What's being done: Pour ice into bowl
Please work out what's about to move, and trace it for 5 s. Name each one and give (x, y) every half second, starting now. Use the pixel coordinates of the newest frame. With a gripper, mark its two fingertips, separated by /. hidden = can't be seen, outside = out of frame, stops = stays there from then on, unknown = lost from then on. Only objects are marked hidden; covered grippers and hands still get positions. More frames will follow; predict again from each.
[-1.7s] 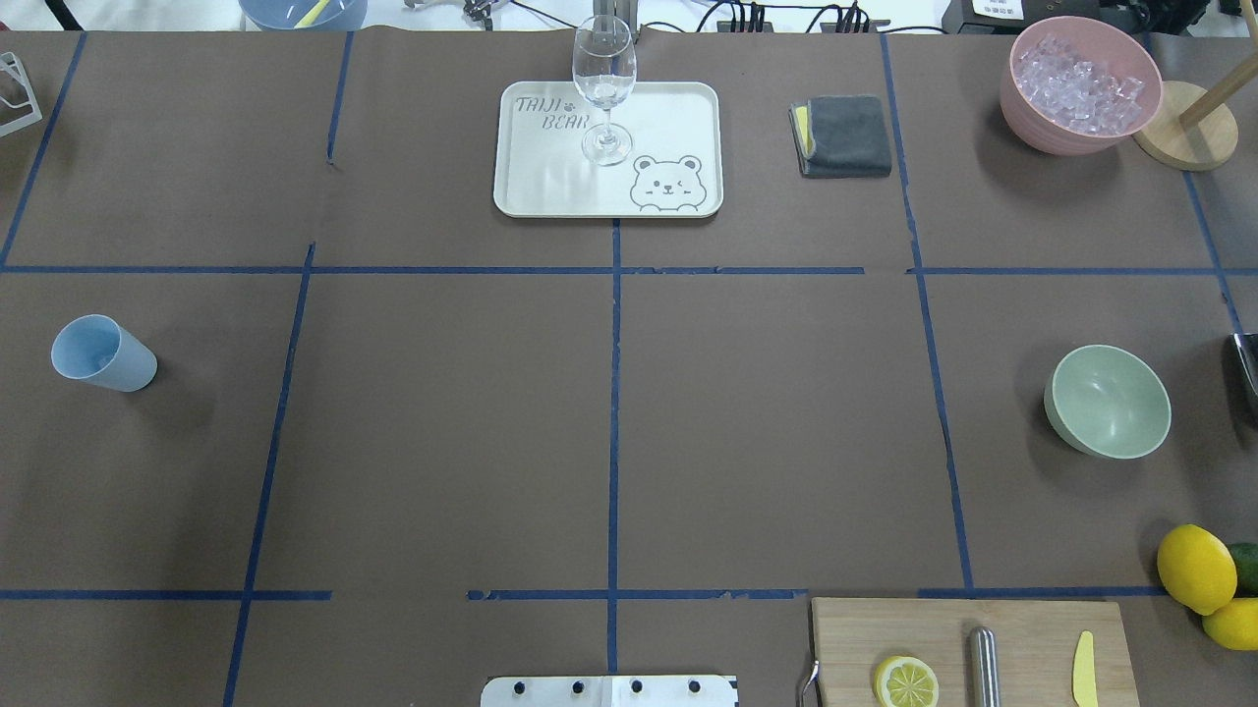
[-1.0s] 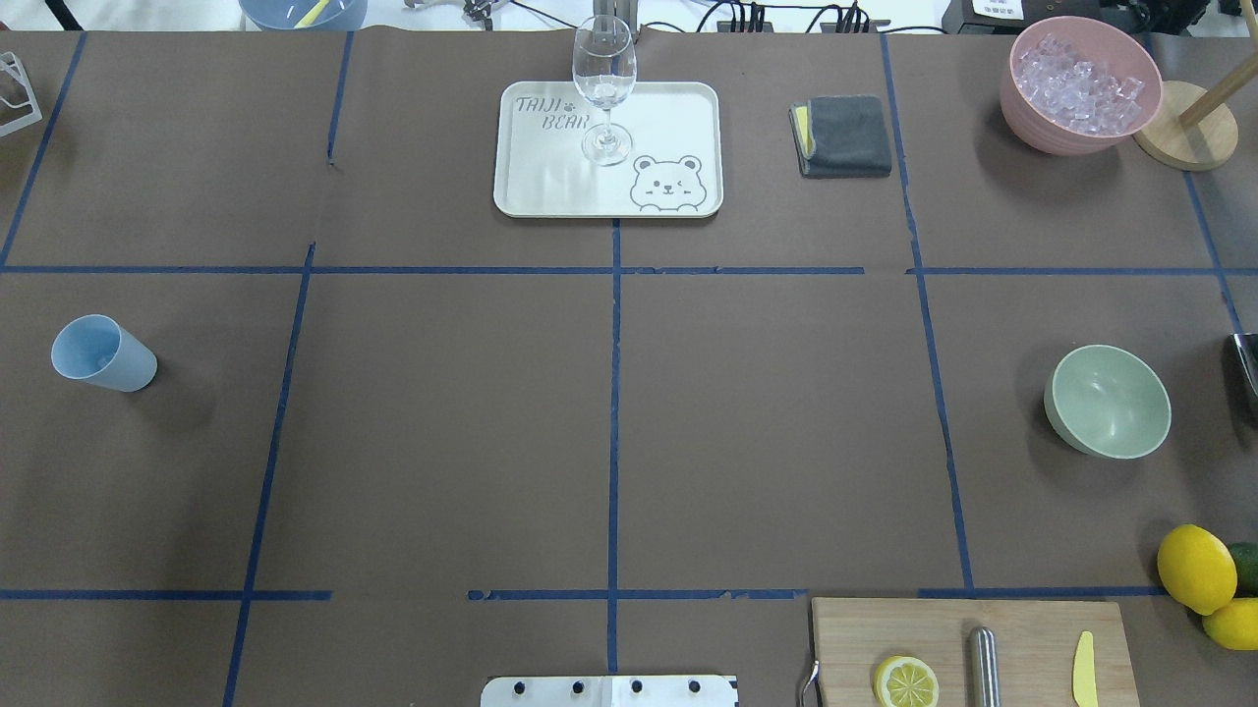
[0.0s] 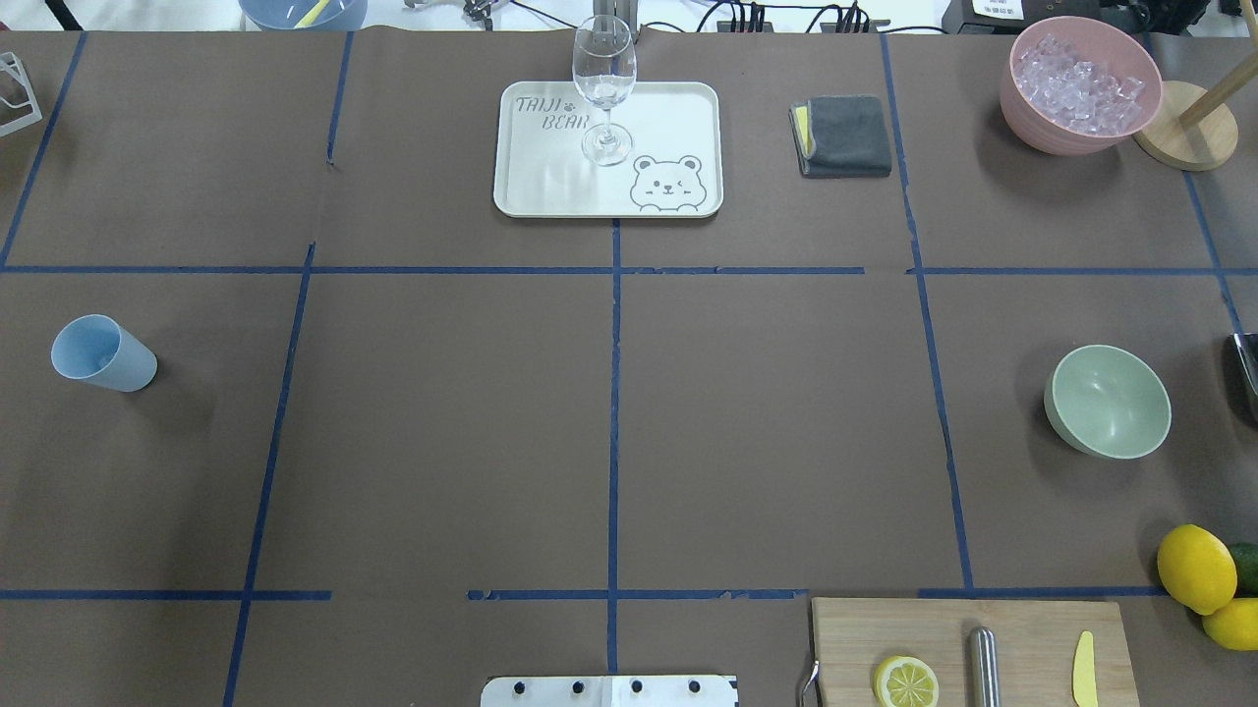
green bowl: (1107, 401) (1107, 401) (1107, 401) (1107, 401) (1107, 401) (1087, 390) (1028, 358) (900, 352) (740, 360) (666, 361) (590, 359)
robot's right gripper: outside outside (1163, 310)/(1236, 299) (1142, 380)/(1208, 372) (1128, 409)/(1187, 399) (1144, 409)/(1159, 407) (1094, 369)/(1098, 368) (953, 338)/(957, 338) (797, 362)/(801, 363) (741, 376)/(745, 376) (641, 365)/(645, 365)

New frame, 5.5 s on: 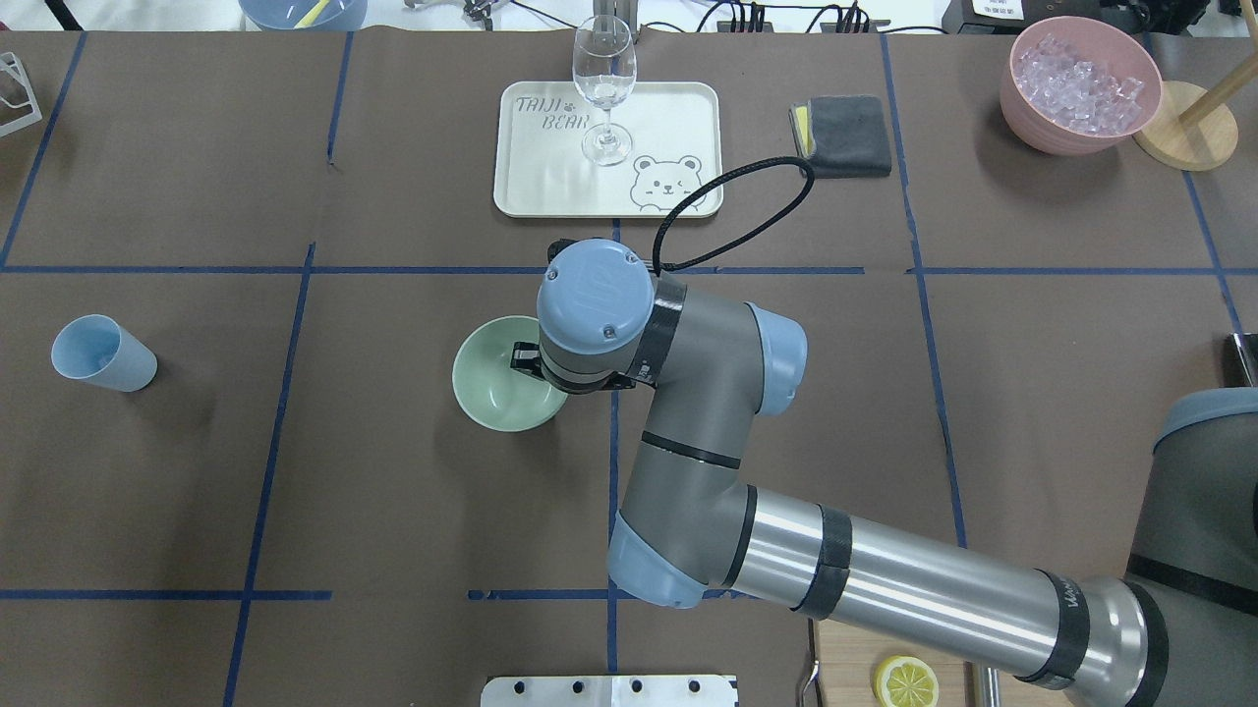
robot's left gripper: outside outside outside outside outside outside outside/(19, 234) (22, 309)/(91, 317) (15, 350)/(90, 358) (30, 377)/(104, 385) (62, 377)/(133, 385)
robot's right gripper: (568, 381)/(572, 382) (549, 385)/(556, 386) (539, 324)/(607, 333) (726, 216)/(804, 217) (1001, 176)/(1073, 158) (1182, 224)/(1250, 199) (1207, 242)/outside stops

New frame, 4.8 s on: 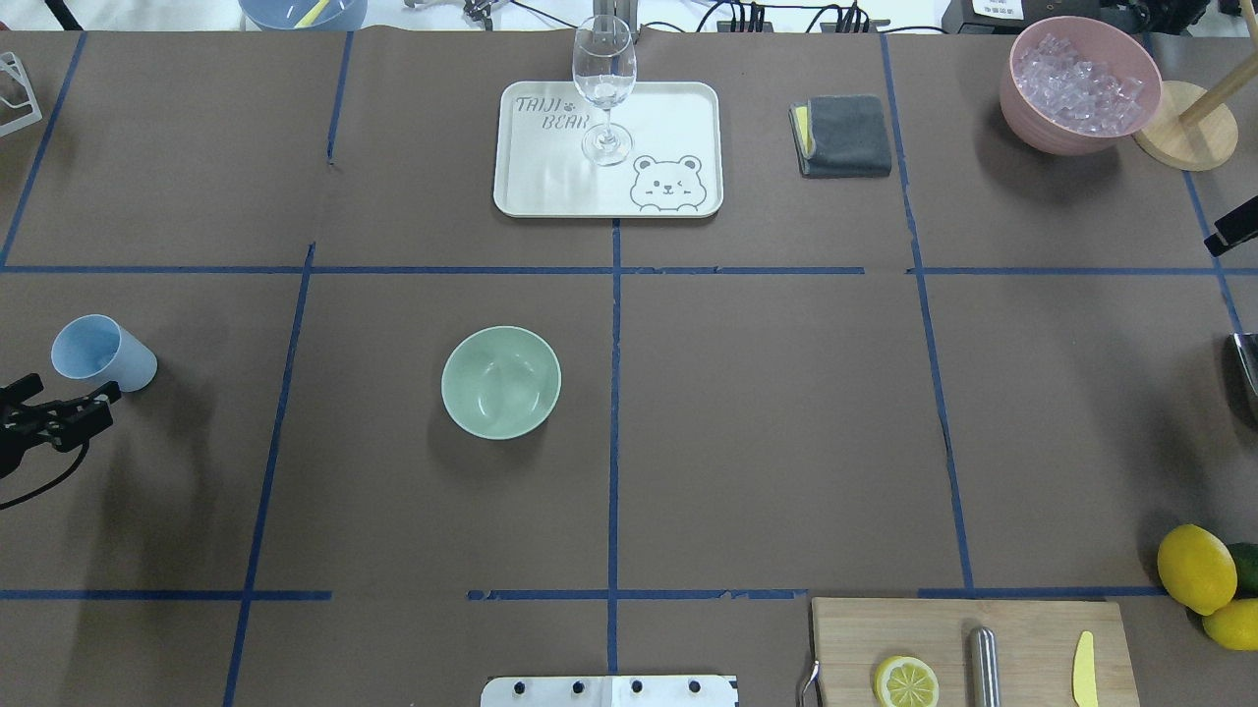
light blue cup: (102, 353) (102, 353) (102, 353) (102, 353) (103, 349) (105, 340) (107, 326) (109, 297) (159, 260) (229, 229) (292, 226)
clear ice cubes: hidden hidden hidden hidden hidden hidden hidden hidden hidden (258, 234) (295, 236)
robot's left gripper: (48, 379)/(120, 387) (69, 377)/(140, 385) (94, 374)/(163, 382) (86, 363)/(155, 370) (92, 354)/(161, 360) (99, 344)/(164, 349) (111, 328)/(159, 331) (118, 298)/(165, 303) (152, 254)/(204, 272) (232, 221)/(285, 241) (269, 212)/(325, 233)

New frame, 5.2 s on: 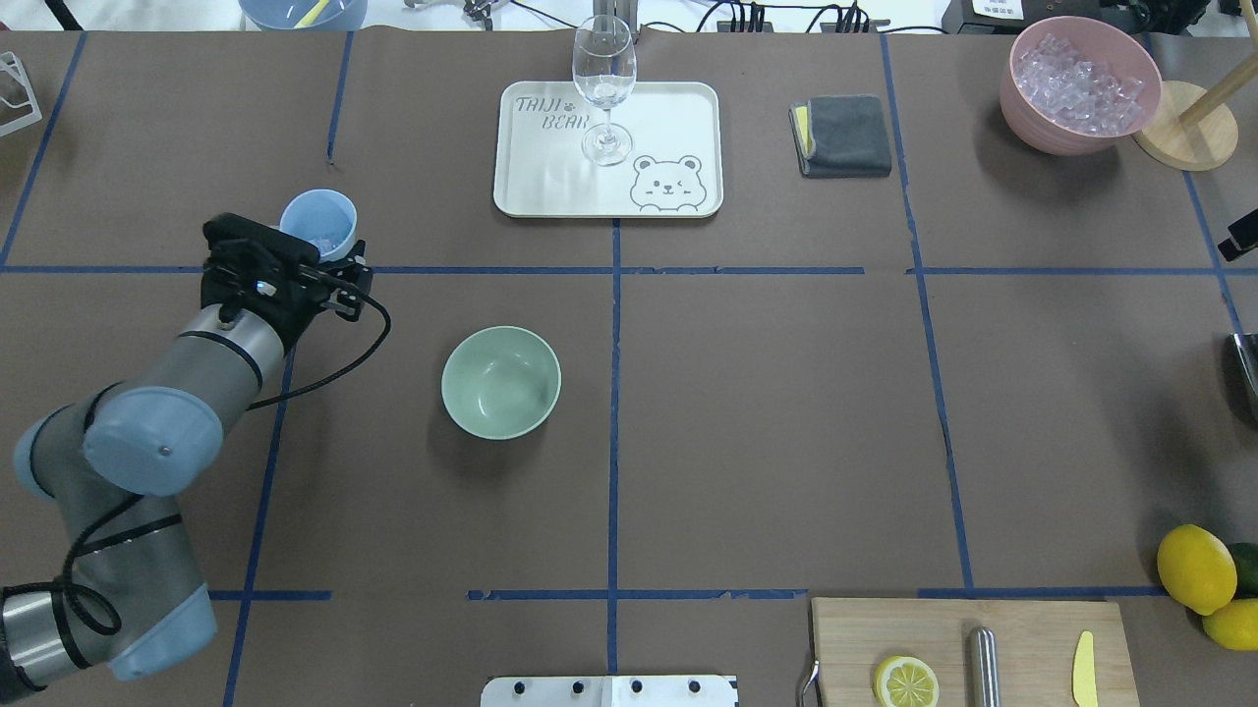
light blue cup: (320, 230) (351, 260) (381, 290) (392, 309) (406, 322) stops
clear ice cubes: (322, 238) (346, 266) (371, 295) hidden hidden (533, 387) (516, 397) (509, 401) (498, 389) stops
single ice cube: hidden hidden hidden hidden hidden hidden hidden hidden (460, 350) (497, 392) (546, 449)
robot's left gripper: (306, 223)/(362, 245) (349, 242)/(402, 272) (357, 259)/(400, 295) (367, 266)/(398, 304) (403, 285)/(421, 321) (409, 288)/(417, 322) (414, 289)/(415, 322) (415, 288)/(414, 322) (417, 285)/(409, 317) stops
robot's right gripper: (1226, 253)/outside (1231, 255)/outside (1239, 258)/outside (1244, 256)/outside (1247, 256)/outside (1249, 259)/outside (1250, 261)/outside stops

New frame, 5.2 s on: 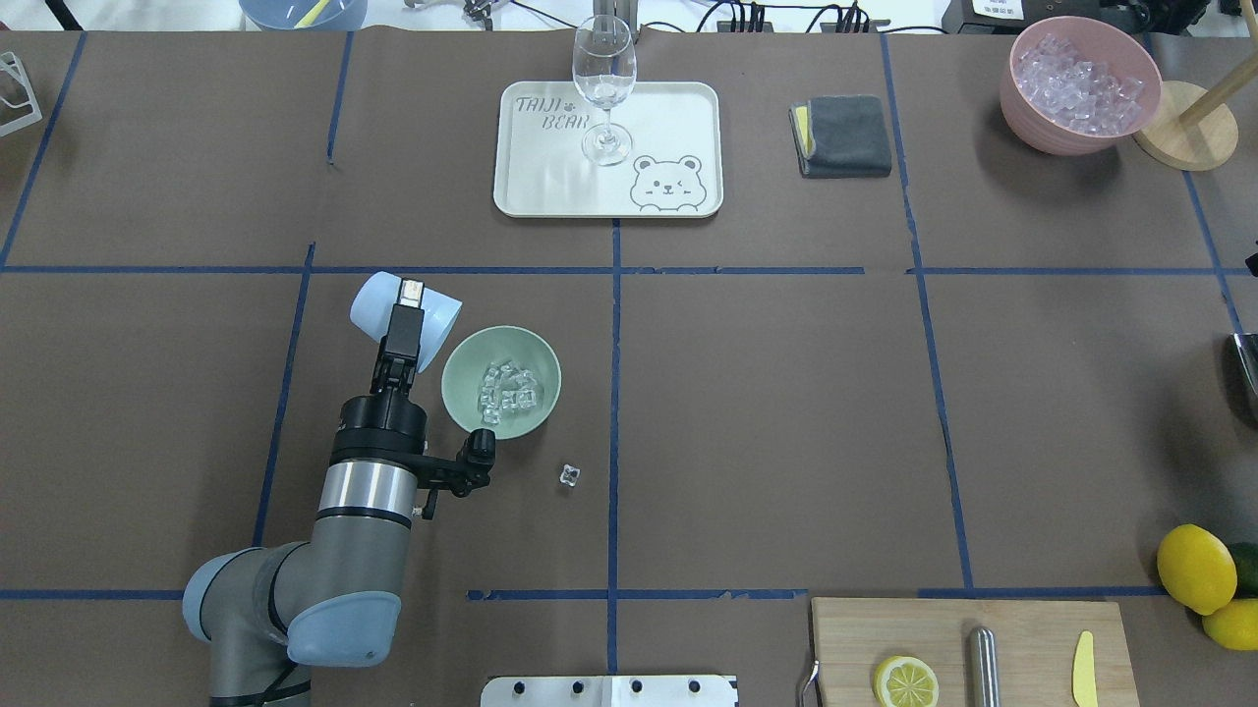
light blue cup: (407, 318) (391, 308) (387, 303) (401, 309) (397, 306) (374, 302) (321, 285) (173, 264) (75, 268) (28, 287) (41, 306)
robot's left gripper: (414, 280)/(405, 311) (387, 266)/(397, 300) (369, 256)/(402, 293) (382, 266)/(438, 304) (387, 272)/(450, 300) (368, 274)/(429, 299) (319, 266)/(374, 286) (162, 236)/(217, 250) (64, 268)/(118, 271) (25, 284)/(76, 279) (45, 305)/(97, 301)

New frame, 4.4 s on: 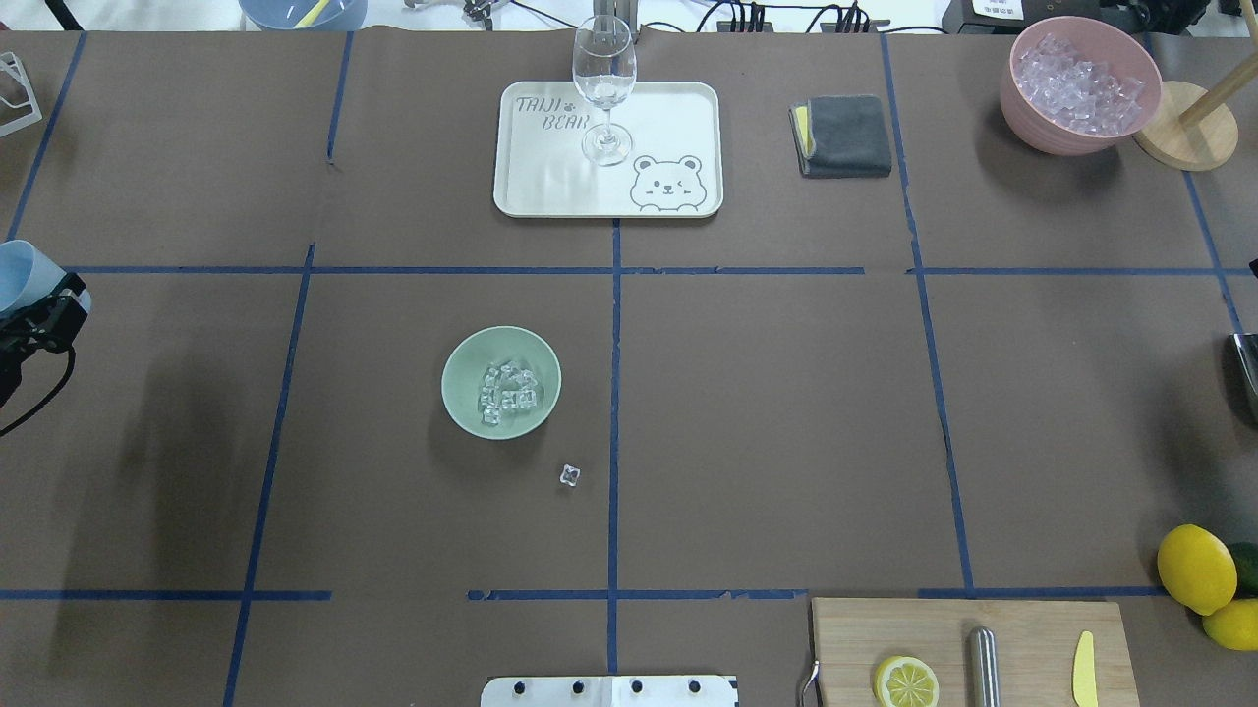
light blue cup: (29, 285) (32, 300) (75, 331) (82, 339) (87, 346) stops
robot's left gripper: (29, 282)/(81, 278) (34, 298)/(86, 294) (76, 327)/(126, 326) (86, 336)/(136, 335) (76, 343)/(145, 343) (58, 327)/(130, 327) (36, 302)/(114, 313) outside/(51, 274) outside outside outside
robot's right gripper: (1256, 272)/outside (1256, 271)/outside (1256, 273)/outside outside outside outside outside outside (1233, 242)/outside (1116, 249)/(1189, 230) (869, 283)/(941, 267)

